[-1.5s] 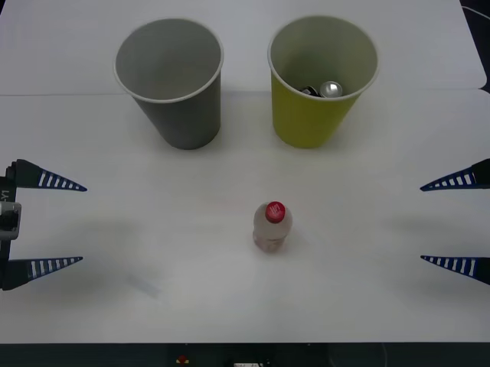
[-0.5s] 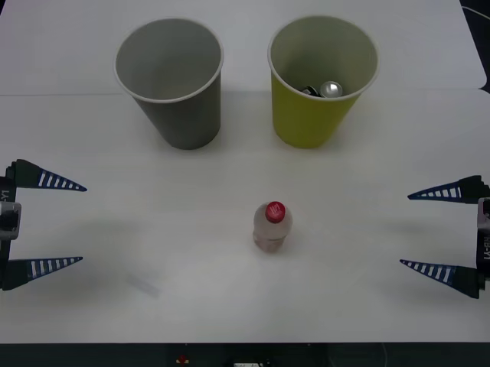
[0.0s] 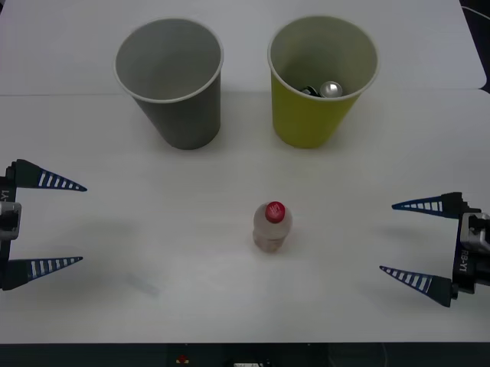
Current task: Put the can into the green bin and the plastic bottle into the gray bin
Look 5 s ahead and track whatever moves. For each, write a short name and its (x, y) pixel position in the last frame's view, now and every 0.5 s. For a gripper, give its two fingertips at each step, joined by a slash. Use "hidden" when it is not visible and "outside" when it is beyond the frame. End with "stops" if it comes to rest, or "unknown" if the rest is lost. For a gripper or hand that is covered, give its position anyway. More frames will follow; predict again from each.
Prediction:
clear plastic bottle with red cap: (272, 227) (272, 227) (272, 227) (272, 227) (272, 227) (271, 226) (269, 224) (267, 223) (275, 224) (295, 226) (316, 230)
robot's right gripper: (385, 265)/(395, 209) (358, 266)/(371, 216) (327, 264)/(341, 216) (297, 253)/(313, 206) (270, 248)/(288, 202) (251, 244)/(270, 198) (250, 226)/(258, 208) (251, 221)/(255, 212) (257, 224)/(261, 215) (280, 224)/(284, 215) (304, 232)/(307, 223)

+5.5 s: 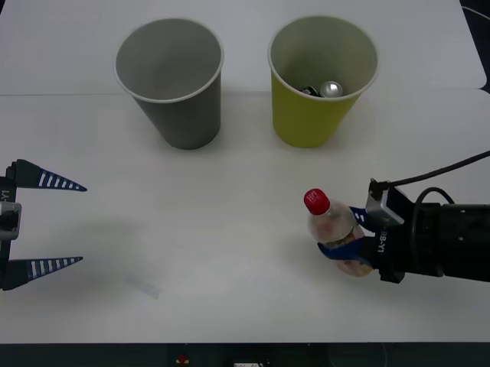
clear plastic bottle with red cap: (339, 235) (349, 230) (340, 207) (296, 138) (247, 61) (199, 15) (171, 5) (159, 6) (163, 28) (167, 49) (170, 63)
robot's right gripper: (320, 235)/(323, 225) (329, 230)/(333, 220) (321, 213)/(325, 202) (277, 138)/(282, 127) (222, 56)/(230, 47) outside outside outside outside (124, 3)/outside (118, 8)/outside

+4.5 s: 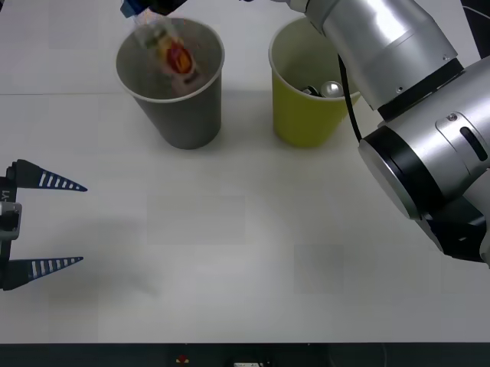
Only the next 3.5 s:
clear plastic bottle with red cap: (168, 50) (170, 64) (172, 77) (174, 86) stops
robot's right gripper: (123, 4)/outside (118, 8)/outside (131, 6)/outside (173, 39)/outside (228, 95)/(259, 35) (279, 174)/(302, 114) (323, 220)/(337, 160) (371, 242)/(375, 181)

